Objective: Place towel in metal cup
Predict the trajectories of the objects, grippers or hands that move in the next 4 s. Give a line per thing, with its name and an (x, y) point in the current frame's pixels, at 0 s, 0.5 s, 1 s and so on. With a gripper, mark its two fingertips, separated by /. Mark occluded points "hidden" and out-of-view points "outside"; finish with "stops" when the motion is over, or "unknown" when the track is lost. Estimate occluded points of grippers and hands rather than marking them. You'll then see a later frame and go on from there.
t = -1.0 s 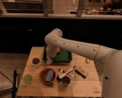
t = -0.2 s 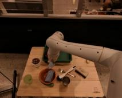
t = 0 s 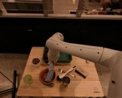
grey-blue towel: (51, 66) (53, 69) (55, 72) (57, 74) (60, 77) (63, 79) (66, 81) (66, 81) (67, 82)
robot's right gripper: (53, 63)/(52, 63) (54, 66)/(53, 66) (57, 69)/(56, 69) (58, 71)/(57, 71) (61, 74)/(60, 74) (65, 77)/(64, 77) (71, 81)/(65, 80) (76, 81)/(62, 79) (77, 80)/(62, 77)

